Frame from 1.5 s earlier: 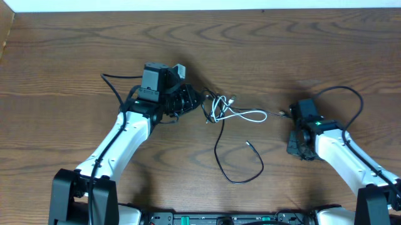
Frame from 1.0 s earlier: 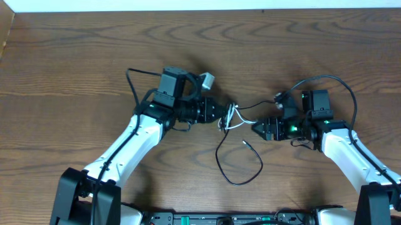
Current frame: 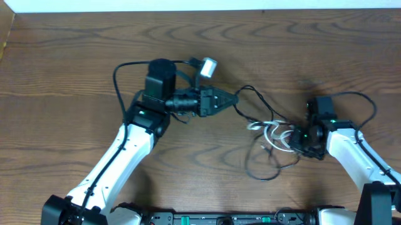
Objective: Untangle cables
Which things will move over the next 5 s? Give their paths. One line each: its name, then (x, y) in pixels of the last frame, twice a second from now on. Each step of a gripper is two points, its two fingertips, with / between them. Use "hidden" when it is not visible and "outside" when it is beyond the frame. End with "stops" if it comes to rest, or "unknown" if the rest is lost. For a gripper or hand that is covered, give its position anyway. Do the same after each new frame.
white cable: (274, 134) (268, 133) (261, 132) (259, 139) (267, 148) (271, 153) (271, 155) (269, 153) (265, 149) (263, 145) (262, 143)
thick black cable: (262, 134) (264, 138) (266, 142) (269, 146) (270, 149) (271, 150) (271, 150) (269, 148) (265, 144) (262, 140) (261, 134)
thin black cable: (276, 141) (273, 147) (271, 154) (266, 157) (266, 157) (266, 157) (266, 157) (261, 157) (257, 155) (256, 153) (255, 151)
robot's left gripper: (237, 98)/(237, 98) (197, 82)/(197, 82) (194, 100)/(202, 99) (227, 119)/(239, 121) (233, 123)/(245, 125) (239, 128)/(251, 130) (238, 129)/(250, 131) (236, 131)/(248, 133) (243, 128)/(257, 132) (252, 130)/(264, 134) (258, 119)/(270, 121)
robot's right gripper: (296, 147)/(301, 149) (321, 147)/(336, 159) (268, 126)/(276, 126) (262, 133)/(273, 133) (295, 145)/(311, 153) (309, 132)/(330, 142) (270, 138)/(289, 140) (255, 144)/(264, 142) (255, 131)/(254, 124) (255, 121)/(253, 111) (255, 101)/(255, 100)

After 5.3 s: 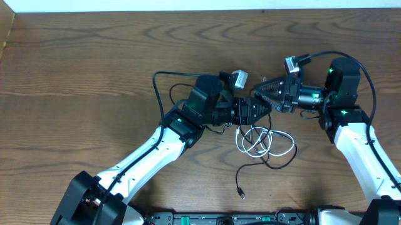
white cable: (261, 142) (255, 134) (251, 133) (245, 134) (242, 135) (287, 130) (313, 131) (300, 124) (277, 95) (267, 103) (264, 106)
thick black cable: (261, 131) (257, 125) (249, 129) (237, 124) (233, 123) (222, 118) (210, 120) (209, 123) (226, 131) (229, 130) (229, 129)
thin black cable: (255, 150) (254, 146) (251, 149) (247, 149) (246, 149) (268, 118) (290, 103) (292, 102) (271, 91) (267, 94) (268, 96)
robot's left gripper: (260, 109)/(271, 109) (264, 104)/(268, 104) (228, 116)/(229, 116) (219, 98)/(220, 98) (221, 101)/(222, 101) (168, 100)/(169, 100) (100, 96)/(101, 95) (119, 80)/(120, 80) (197, 100)/(201, 99) (217, 111)/(230, 110) (210, 113)/(224, 112)
robot's right gripper: (255, 87)/(255, 95) (251, 76)/(250, 86) (255, 100)/(265, 110) (253, 118)/(268, 122) (243, 128)/(256, 131) (300, 124)/(300, 124) (348, 131)/(348, 131) (318, 103)/(318, 103) (287, 64)/(287, 64) (312, 36)/(312, 36) (279, 104)/(283, 105)

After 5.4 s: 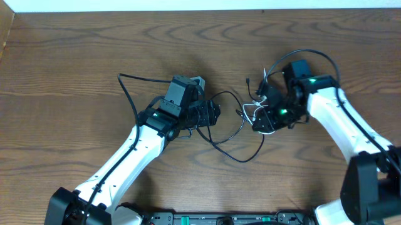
white cable: (263, 106) (263, 112) (262, 81) (291, 85) (325, 95) (353, 107) (372, 121) (378, 130) stops
thin black cable: (268, 96) (266, 95) (259, 97) (260, 95) (263, 93) (264, 91) (264, 91) (264, 91) (264, 91) (255, 89) (285, 81)
robot's right gripper: (254, 128)/(262, 126) (247, 135)/(248, 135) (255, 61)/(255, 61) (310, 28)/(310, 28) (379, 73)/(379, 73) outside outside (341, 75)/(357, 84) (265, 98)/(281, 103) (259, 104)/(259, 104) (297, 58)/(297, 58)

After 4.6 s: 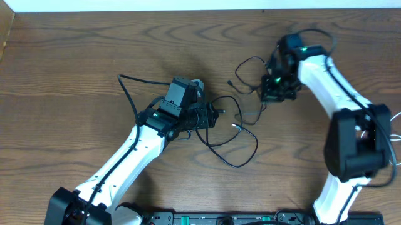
thin black cable: (253, 89) (284, 85) (281, 102) (278, 109) (275, 110) (279, 109) (277, 108) (262, 100) (286, 82) (337, 85) (367, 86)
robot's left gripper: (203, 116)/(217, 115) (203, 116)/(217, 115) (205, 115)/(219, 114) (222, 106)/(234, 108) (218, 111)/(231, 112) (218, 111)/(231, 112) (217, 113)/(230, 115) (217, 113)/(230, 115) (217, 114)/(230, 115) (216, 114)/(230, 115) (201, 114)/(215, 114)
robot's right gripper: (262, 101)/(262, 101) (301, 61)/(301, 61) (281, 63)/(281, 63) (290, 87)/(299, 88) (271, 103)/(282, 110) (258, 99)/(265, 105) (252, 90)/(252, 90) (239, 78)/(239, 78) (315, 53)/(315, 53) outside (322, 67)/(337, 71)

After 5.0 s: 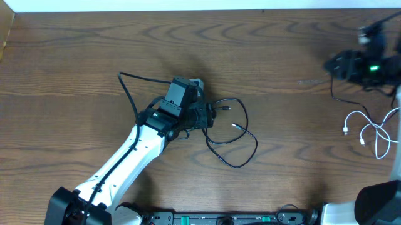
thick black cable: (228, 132) (228, 132) (228, 132) (223, 135) (217, 139) (217, 125) (225, 104) (262, 89) (347, 68) (370, 92) (370, 95)
robot's left gripper: (201, 114)/(215, 114) (160, 118)/(175, 112) (160, 121)/(174, 115) (160, 122)/(174, 115) (160, 122)/(174, 115) (160, 122)/(174, 115) (160, 122)/(174, 115) (160, 122)/(174, 115) (160, 122)/(174, 115) (163, 116)/(180, 109) (184, 104)/(206, 102)
robot's right gripper: (322, 67)/(337, 71) (261, 108)/(273, 105) (245, 118)/(256, 113) (231, 119)/(240, 117) (222, 122)/(224, 122) (213, 115)/(213, 115) (238, 69)/(238, 69) (277, 50)/(277, 50) outside (383, 22)/outside (294, 52)/(326, 53)

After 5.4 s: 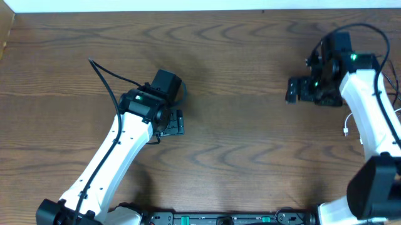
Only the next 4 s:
robot's left gripper: (145, 129)/(175, 127) (127, 137)/(161, 134) (119, 142)/(154, 139) stops
robot's right gripper: (287, 98)/(318, 102) (295, 118)/(328, 121) (295, 125)/(328, 128) (295, 125)/(328, 128) (298, 124)/(332, 128) (311, 113)/(350, 112) (310, 116)/(349, 114) (298, 125)/(332, 125) (294, 127)/(329, 124)

